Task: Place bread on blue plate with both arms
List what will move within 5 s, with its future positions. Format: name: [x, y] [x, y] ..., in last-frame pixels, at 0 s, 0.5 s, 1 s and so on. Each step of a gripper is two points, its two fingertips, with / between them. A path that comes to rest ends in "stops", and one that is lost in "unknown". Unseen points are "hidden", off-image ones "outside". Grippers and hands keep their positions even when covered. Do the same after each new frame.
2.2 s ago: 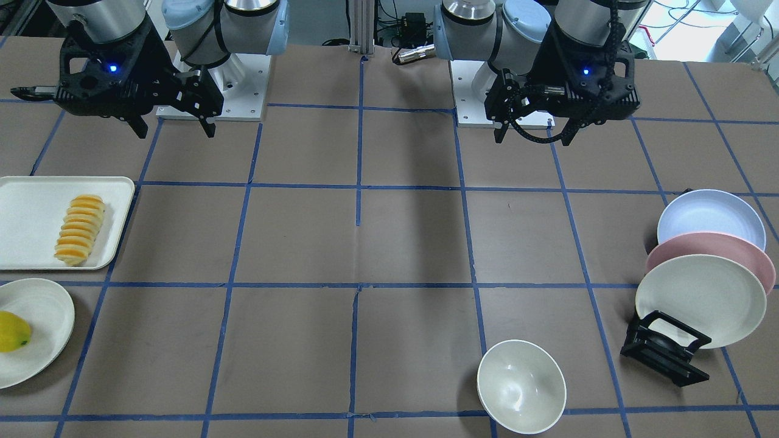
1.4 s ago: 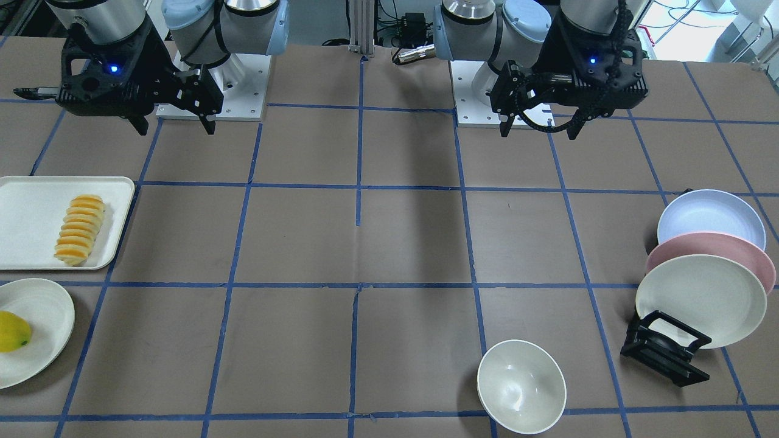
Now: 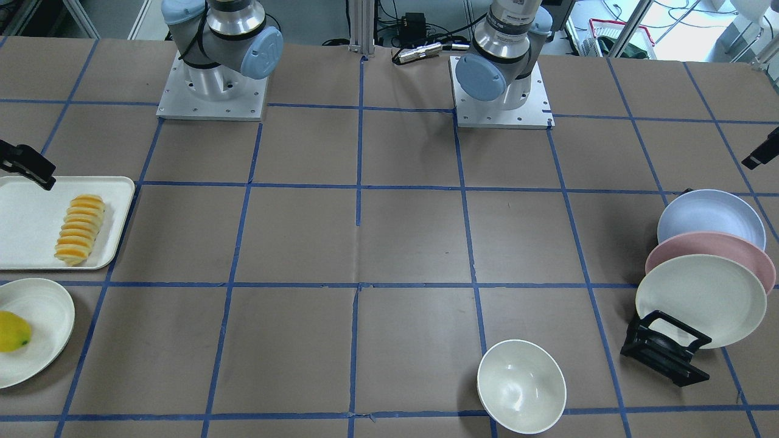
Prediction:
ridged yellow bread: [80, 230] [80, 230] [80, 230] [80, 230] [80, 230] [80, 230] [80, 230] [68, 227] [49, 222] [29, 217] [34, 212]
blue plate: [711, 226] [711, 226] [711, 226] [711, 226] [711, 226] [711, 226] [714, 228] [705, 214] [688, 191] [672, 167] [550, 192]
robot's left gripper: [776, 139]/[748, 165] [773, 168]/[750, 192] [767, 183]/[746, 207] [758, 195]/[740, 216] [754, 202]/[737, 220] [746, 216]/[742, 221] [750, 222]/[750, 222] [757, 208]/[757, 208] [760, 181]/[760, 181] [721, 143]/[721, 143] [592, 167]/[592, 167]
robot's right gripper: [51, 185]/outside [64, 208]/[17, 197] [78, 226]/[33, 216] [89, 229]/[44, 223] [92, 231]/[47, 228] [98, 234]/[55, 231] [100, 234]/[60, 231] [84, 234]/[75, 233] [57, 228]/[48, 227] [36, 221]/[30, 221] [38, 217]/[31, 217]

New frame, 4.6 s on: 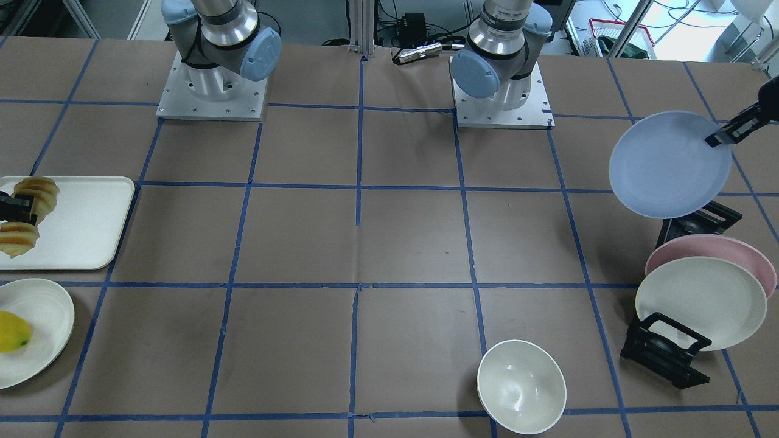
ridged yellow bread: [27, 217] [36, 211] [89, 211] [158, 210] [221, 218] [283, 234] [344, 253] [357, 253] [365, 253] [369, 254] [373, 254]
blue plate: [669, 164] [533, 196] [418, 245] [367, 254] [356, 258] stops
robot's left gripper: [708, 144]/[708, 144] [575, 172]/[575, 172] [455, 234]/[455, 234] [402, 245]/[402, 245] [407, 250]/[400, 251] [461, 244]/[420, 251] [561, 170]/[504, 171] [568, 149]/[509, 145] [573, 157]/[512, 154] [575, 165]/[513, 162] [575, 167]/[513, 165]
robot's right gripper: [34, 221]/[28, 220] [41, 216]/[34, 216] [96, 217]/[89, 217] [165, 215]/[158, 214] [223, 214]/[216, 214] [289, 235]/[283, 235] [350, 255]/[344, 254] [366, 254]/[360, 253] [366, 248]/[356, 247] [382, 251]/[343, 247] [372, 249]/[327, 245]

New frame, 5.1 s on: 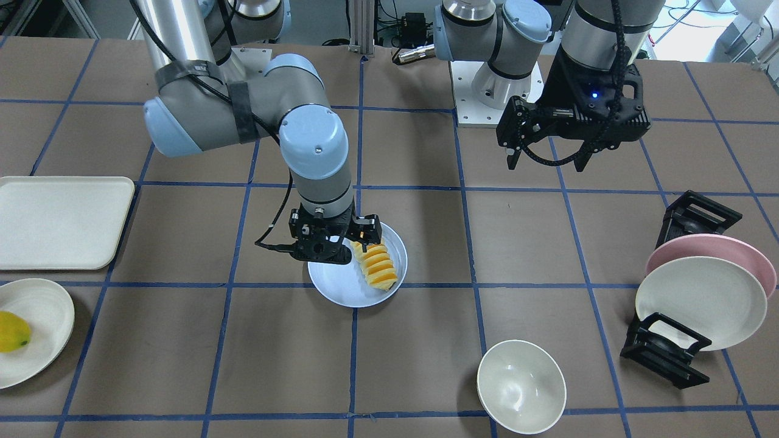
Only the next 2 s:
robot's right gripper: [362, 246]/[316, 242] [285, 230]/[232, 222] [215, 200]/[158, 186] [213, 177]/[153, 169] [213, 173]/[153, 167]

